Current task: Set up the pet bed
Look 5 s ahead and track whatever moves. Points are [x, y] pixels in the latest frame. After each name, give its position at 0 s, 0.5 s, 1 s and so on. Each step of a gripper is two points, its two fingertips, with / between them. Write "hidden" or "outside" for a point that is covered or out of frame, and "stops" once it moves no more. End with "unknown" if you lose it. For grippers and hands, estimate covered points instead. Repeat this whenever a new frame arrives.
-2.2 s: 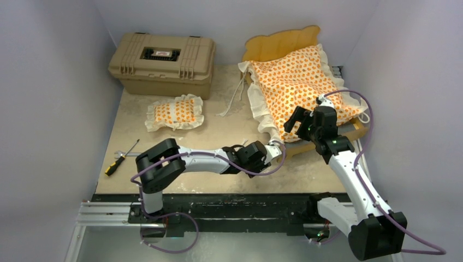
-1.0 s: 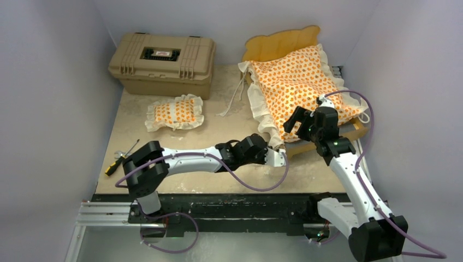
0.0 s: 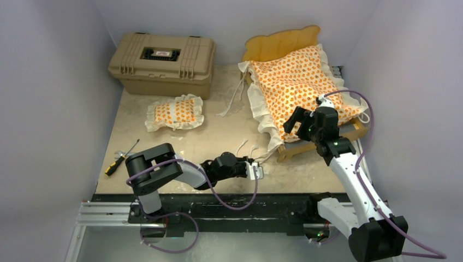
robot's left gripper: [256, 160]/[256, 163] [257, 142]/[264, 156] [252, 145]/[259, 152] [241, 149]/[251, 152] [240, 153]/[247, 154] [244, 153]/[247, 154] [265, 150]/[265, 151] [260, 151]/[263, 154] [256, 145]/[262, 151] [254, 148]/[267, 162] [254, 148]/[265, 159]

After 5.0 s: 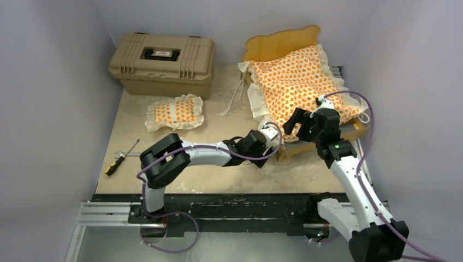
robot's left gripper: [254, 148]/[265, 159] [257, 149]/[267, 159] [257, 148]/[266, 157] [260, 151]/[265, 156] [260, 151]/[263, 154] [261, 152]/[263, 154] [266, 154]/[266, 155] [254, 140]/[268, 153] [261, 141]/[274, 153] [264, 151]/[273, 160] [263, 147]/[269, 153]
robot's right gripper: [284, 125]/[303, 130] [283, 125]/[302, 130] [283, 125]/[302, 130] [283, 126]/[301, 131] [282, 126]/[300, 131] [275, 132]/[288, 133] [270, 143]/[279, 143] [271, 144]/[282, 145] [282, 140]/[297, 146] [289, 129]/[305, 138] [288, 128]/[304, 136]

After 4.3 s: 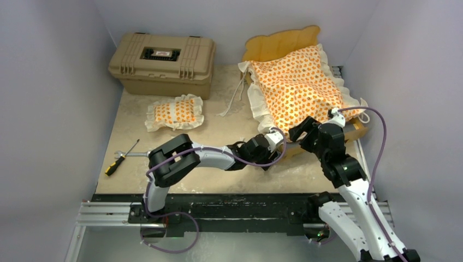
robot's left gripper: [264, 151]/[273, 161] [263, 148]/[270, 155] [264, 148]/[270, 153] [264, 150]/[268, 153] [264, 149]/[265, 149] [266, 153]/[266, 154] [270, 151]/[270, 151] [274, 148]/[274, 149] [274, 148]/[274, 149] [274, 146]/[274, 146] [274, 144]/[274, 145]
robot's right gripper: [290, 129]/[305, 137] [288, 128]/[304, 137] [287, 128]/[303, 136] [286, 127]/[301, 135] [280, 129]/[296, 136] [275, 132]/[290, 136] [274, 139]/[283, 141] [275, 143]/[281, 145] [277, 144]/[282, 146] [272, 149]/[276, 151] [274, 146]/[278, 149]

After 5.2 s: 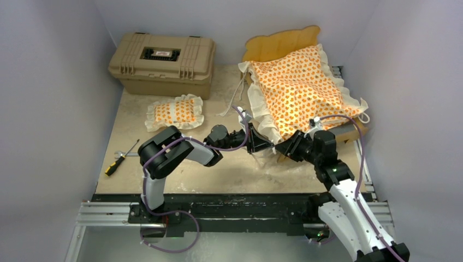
robot's left gripper: [274, 144]/[274, 145] [274, 145]/[274, 146] [274, 146]/[274, 146] [275, 146]/[275, 147] [274, 143]/[274, 143] [274, 145]/[274, 146] [274, 145]/[274, 145] [274, 144]/[274, 145] [258, 131]/[263, 139] [243, 141]/[248, 148] [248, 145]/[252, 154]

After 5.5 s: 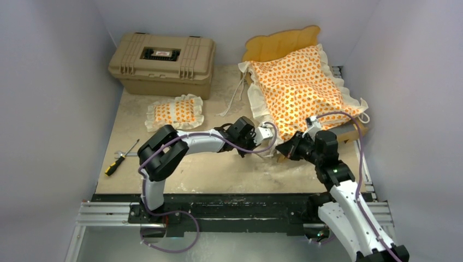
robot's left gripper: [251, 152]/[252, 152] [252, 165]/[253, 165] [257, 167]/[257, 168] [236, 175]/[236, 175] [232, 175]/[232, 176] [243, 181]/[243, 182] [244, 182]/[244, 183] [243, 171]/[249, 180] [246, 141]/[260, 153] [223, 123]/[243, 136] [207, 117]/[228, 130]
robot's right gripper: [277, 146]/[277, 146] [306, 135]/[306, 135] [332, 142]/[332, 142] [335, 141]/[335, 141] [346, 148]/[346, 148] [349, 142]/[349, 142] [357, 148]/[357, 148] [347, 132]/[356, 151] [302, 130]/[320, 145] [295, 138]/[311, 152] [279, 137]/[295, 147]

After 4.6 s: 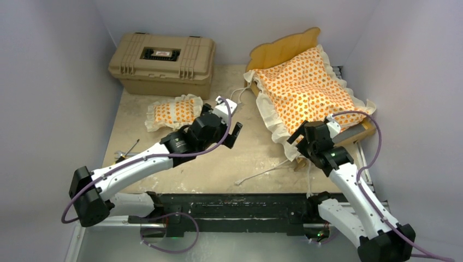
robot's left gripper: [216, 119]/[237, 132] [207, 117]/[228, 130] [206, 118]/[227, 130] [240, 124]/[257, 138] [278, 131]/[289, 145] [283, 147]/[283, 148] [293, 164]/[293, 165] [280, 171]/[282, 179] [256, 157]/[262, 172] [258, 169]/[259, 171] [237, 170]/[237, 170]
robot's right gripper: [291, 138]/[307, 151] [276, 136]/[292, 145] [265, 128]/[283, 132] [285, 123]/[298, 132] [309, 126]/[317, 135] [306, 135]/[307, 137] [320, 132]/[320, 132] [322, 141]/[327, 149] [315, 131]/[328, 143] [308, 132]/[322, 142] [306, 123]/[322, 133]

